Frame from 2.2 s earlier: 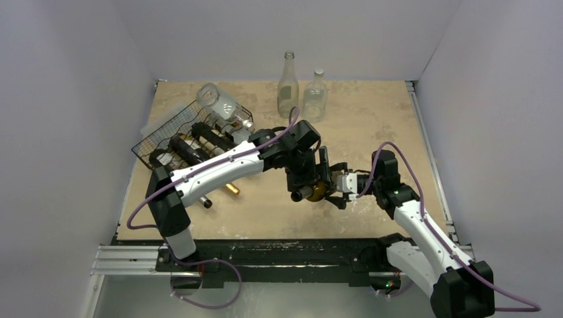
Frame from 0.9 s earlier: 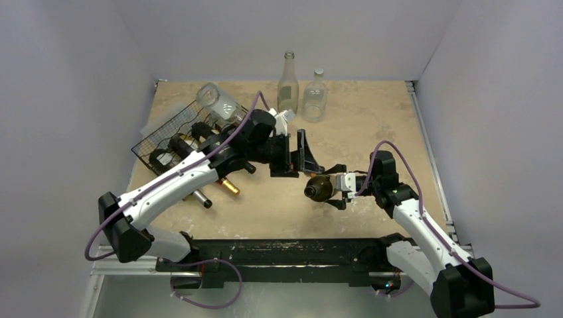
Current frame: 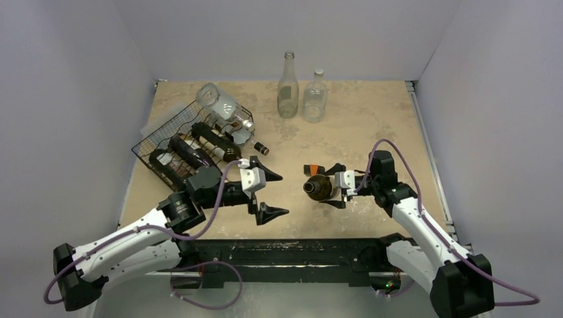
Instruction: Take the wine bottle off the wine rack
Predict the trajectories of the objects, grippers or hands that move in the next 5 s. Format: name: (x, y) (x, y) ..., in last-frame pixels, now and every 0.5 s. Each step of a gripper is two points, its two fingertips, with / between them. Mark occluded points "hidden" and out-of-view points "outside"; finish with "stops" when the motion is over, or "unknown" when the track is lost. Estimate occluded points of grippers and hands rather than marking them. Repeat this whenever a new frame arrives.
robot's left gripper: (282, 177)/(288, 209) (304, 168)/(311, 197) (314, 177)/(318, 200) (319, 182)/(322, 196) (320, 180)/(323, 190) (319, 175)/(323, 184) (317, 172)/(321, 180) (314, 167)/(323, 181) (295, 164)/(310, 187) (247, 161)/(267, 177) (232, 178)/(253, 186)
robot's right gripper: (318, 200)/(317, 176) (318, 201)/(317, 177) (318, 201)/(317, 177) (318, 201)/(317, 177) (318, 202)/(317, 179) (318, 203)/(316, 176) (322, 196)/(322, 166) (329, 190)/(332, 160) (333, 186)/(336, 155) (335, 188)/(340, 159) (324, 181)/(329, 153)

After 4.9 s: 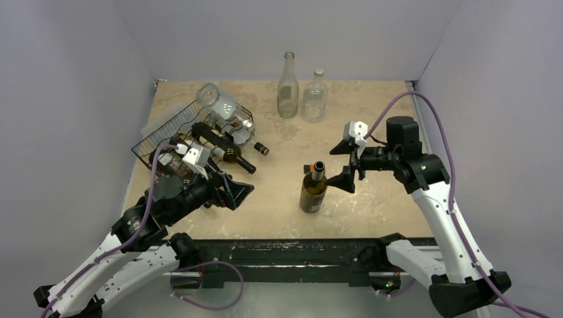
dark green wine bottle: (313, 190) (313, 190) (313, 190) (312, 191) (314, 195) (331, 176) (337, 153) (342, 129) (347, 105) (347, 100) (346, 97)
robot's left gripper: (232, 176)/(253, 185) (232, 182)/(254, 188) (234, 183)/(255, 189) (234, 184)/(255, 189) (232, 185)/(254, 190) (228, 188)/(249, 193) (224, 189)/(245, 195) (221, 188)/(242, 195) (217, 186)/(239, 192) stops
robot's right gripper: (325, 181)/(330, 152) (318, 188)/(318, 158) (315, 185)/(314, 165) (312, 179)/(312, 166) (314, 179)/(314, 169) (333, 161)/(334, 151) (343, 130)/(347, 122) (350, 99)/(356, 92) (350, 80)/(357, 75) (350, 66)/(357, 62) (350, 67)/(357, 64)

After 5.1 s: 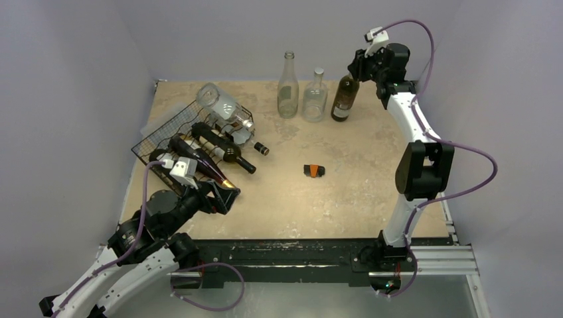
robot's left gripper: (216, 183)/(239, 189) (216, 183)/(239, 189) (216, 183)/(239, 189) (213, 186)/(237, 191) (210, 183)/(234, 190) (211, 181)/(235, 188) (215, 177)/(239, 182) (222, 167)/(248, 172) (226, 144)/(252, 142) (239, 133)/(259, 120) (236, 132)/(254, 116)
robot's right gripper: (349, 66)/(357, 64) (344, 66)/(351, 64) (340, 65)/(350, 61) (335, 65)/(356, 55) (344, 92)/(369, 75) (345, 152)/(365, 133) (350, 150)/(372, 130) (347, 154)/(367, 135) (353, 152)/(374, 133) stops

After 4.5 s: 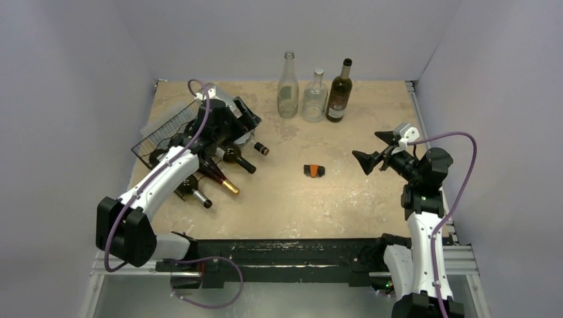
wide clear bottle with dark label: (223, 105) (223, 105) (223, 105) (223, 105) (223, 105) (222, 105) (220, 105) (222, 103) (228, 102) (227, 101) (239, 110)
robot's left gripper: (239, 133)/(259, 120) (236, 132)/(254, 116) (233, 127)/(248, 112) (236, 127)/(249, 112) (239, 125)/(248, 113) (241, 124)/(245, 118) (236, 130)/(241, 124) (233, 130)/(239, 126) (232, 128)/(239, 124) (228, 129)/(235, 126) (235, 135)/(242, 133)

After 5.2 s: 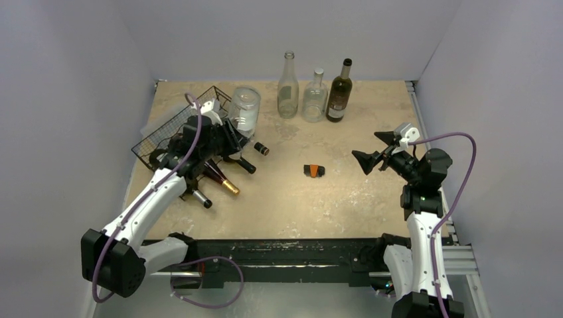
wide clear bottle with dark label: (244, 114) (264, 135) (284, 156) (283, 165) (285, 174) (290, 176) stops
robot's left gripper: (241, 141)/(248, 139) (263, 163)/(269, 161) (274, 177)/(281, 174) (276, 184)/(283, 180) (278, 190)/(285, 185) (284, 190)/(290, 184) (285, 189)/(292, 184) (286, 190)/(293, 184) (287, 189)/(294, 183) (291, 185)/(305, 172) (291, 179)/(306, 165)
robot's right gripper: (353, 150)/(375, 132) (353, 150)/(374, 133) (352, 151)/(373, 134) (352, 152)/(373, 134) (352, 151)/(373, 134) (352, 151)/(372, 134) (323, 174)/(331, 148) (301, 190)/(294, 162) (297, 189)/(292, 162) stops

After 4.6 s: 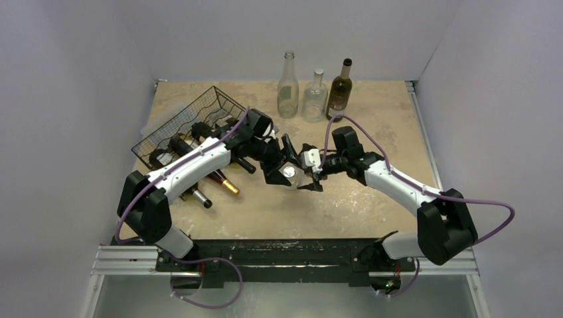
wide clear bottle with dark label: (293, 176) (291, 177) (289, 177) (289, 177) (289, 177) (291, 179) (316, 164) (343, 146) (348, 138) (353, 130) (358, 123)
robot's left gripper: (292, 184)/(306, 170) (290, 177)/(304, 164) (283, 171)/(297, 161) (235, 151)/(255, 160) (221, 149)/(244, 160) (219, 148)/(242, 159) (217, 148)/(241, 158) stops
robot's right gripper: (297, 188)/(292, 162) (297, 187)/(295, 161) (301, 182)/(301, 157) (297, 176)/(293, 148) (290, 177)/(286, 152) (283, 174)/(281, 165) (307, 158)/(307, 149) (336, 130)/(340, 123) (348, 114)/(354, 108) (350, 110)/(357, 105) (353, 101)/(361, 97)

